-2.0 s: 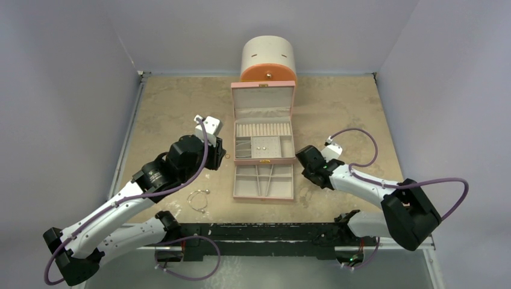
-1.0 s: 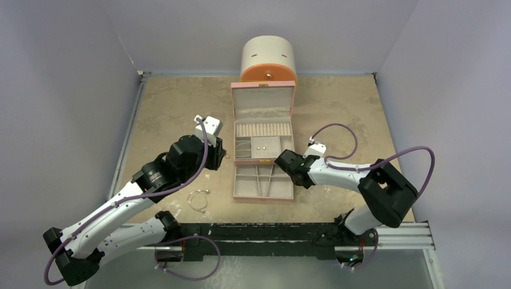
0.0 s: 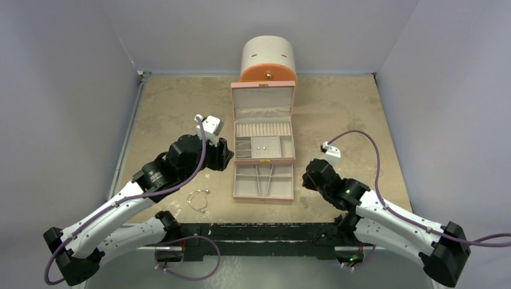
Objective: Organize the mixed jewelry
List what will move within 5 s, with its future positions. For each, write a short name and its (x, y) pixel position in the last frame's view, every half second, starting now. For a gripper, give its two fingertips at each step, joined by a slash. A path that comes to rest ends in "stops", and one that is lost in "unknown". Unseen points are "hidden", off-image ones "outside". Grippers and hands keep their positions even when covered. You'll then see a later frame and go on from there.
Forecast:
small gold ring: hidden (273, 169) (256, 170) (255, 170) (254, 169) (254, 169) (257, 180) (254, 187) (252, 188) (252, 187) (255, 174)
robot's left gripper: (222, 148)/(233, 152) (240, 166)/(247, 165) (246, 167)/(250, 165) (249, 168)/(252, 166) (251, 168)/(252, 168) (250, 169)/(251, 168) (255, 178)/(255, 178) (254, 184)/(254, 185) (252, 185)/(252, 185) (252, 185)/(252, 186) (247, 174)/(248, 181)
robot's right gripper: (304, 176)/(304, 176) (275, 168)/(275, 168) (258, 169)/(258, 169) (254, 168)/(254, 168) (253, 168)/(253, 168) (256, 168)/(261, 166) (256, 188)/(261, 183) (253, 190)/(256, 184) (252, 189)/(253, 185) (253, 187)/(253, 187) (255, 180)/(255, 180)

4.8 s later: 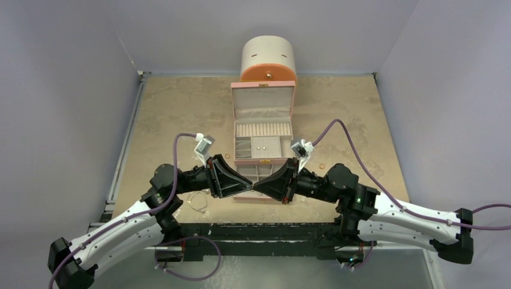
small gold ring: (253, 187) (257, 159) hidden hidden hidden hidden hidden (267, 126) stops
robot's left gripper: (252, 183)/(251, 186) (235, 164)/(241, 171) (209, 156)/(222, 164) (200, 153)/(214, 160) stops
robot's right gripper: (253, 185)/(253, 185) (255, 161)/(255, 161) (270, 136)/(270, 136) (271, 129)/(271, 129) (270, 126)/(270, 126) (270, 126)/(270, 126) (270, 128)/(270, 128) (273, 127)/(277, 127) (293, 137)/(304, 138) (313, 163)/(323, 165) (315, 164)/(324, 166)

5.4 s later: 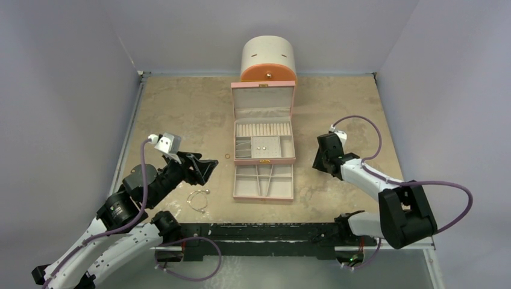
robot's left gripper: (202, 154)/(217, 160) (202, 154)/(217, 160) (202, 154)/(217, 160) (202, 154)/(217, 160) (201, 154)/(217, 160) (201, 154)/(216, 161) (201, 154)/(216, 161) (209, 156)/(225, 163) (219, 159)/(234, 170) (234, 175)/(243, 185) (237, 179)/(242, 185)
robot's right gripper: (317, 164)/(325, 166) (316, 163)/(323, 165) (315, 160)/(321, 162) (316, 162)/(319, 163) (315, 163)/(318, 164) (313, 167)/(313, 167) (300, 163)/(300, 163) (273, 161)/(273, 161) (253, 177)/(253, 177) (244, 190)/(244, 190) (243, 195)/(243, 195)

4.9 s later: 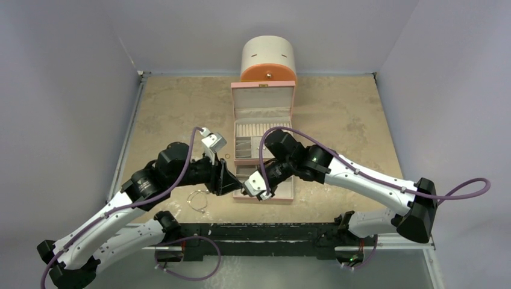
robot's left gripper: (236, 178)/(242, 185) (239, 182)/(243, 187) (241, 184)/(244, 187) (243, 184)/(244, 185) (241, 183)/(242, 183) (241, 176)/(241, 176) stops
robot's right gripper: (243, 194)/(243, 194) (242, 194)/(242, 194) (242, 192)/(242, 192) (242, 188)/(242, 188) (245, 184)/(245, 184) (254, 184)/(255, 177) (250, 185)/(251, 177) (250, 186)/(249, 178) (248, 184)/(247, 179) stops

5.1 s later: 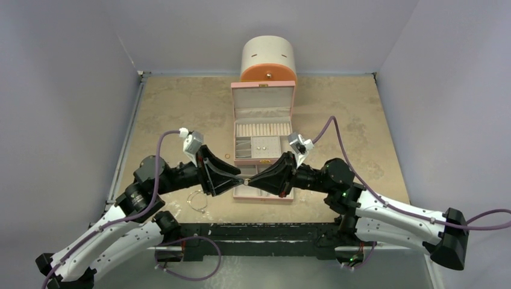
small gold ring: (246, 182) (255, 146) hidden hidden hidden hidden hidden hidden hidden hidden hidden
robot's left gripper: (241, 170)/(243, 178) (219, 157)/(232, 165) (209, 156)/(223, 162) (205, 155)/(219, 161) stops
robot's right gripper: (248, 180)/(248, 180) (259, 145)/(259, 145) (281, 134)/(281, 134) (271, 129)/(271, 129) (268, 131)/(268, 131) stops

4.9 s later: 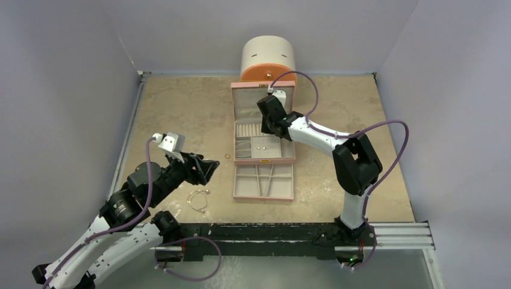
robot's left gripper: (204, 155)/(218, 161) (204, 155)/(218, 161) (201, 154)/(218, 157) (204, 154)/(220, 151) (213, 155)/(222, 151) (220, 156)/(226, 153) (222, 155)/(225, 154) (223, 154)/(226, 153) (224, 154)/(226, 153) (219, 161)/(222, 160) (220, 162)/(223, 162)
robot's right gripper: (268, 126)/(268, 126) (268, 127)/(268, 127) (274, 123)/(274, 123) (288, 130)/(288, 130) (296, 134)/(298, 134) (299, 139)/(300, 139) (299, 140)/(301, 140) (300, 141)/(302, 141) stops

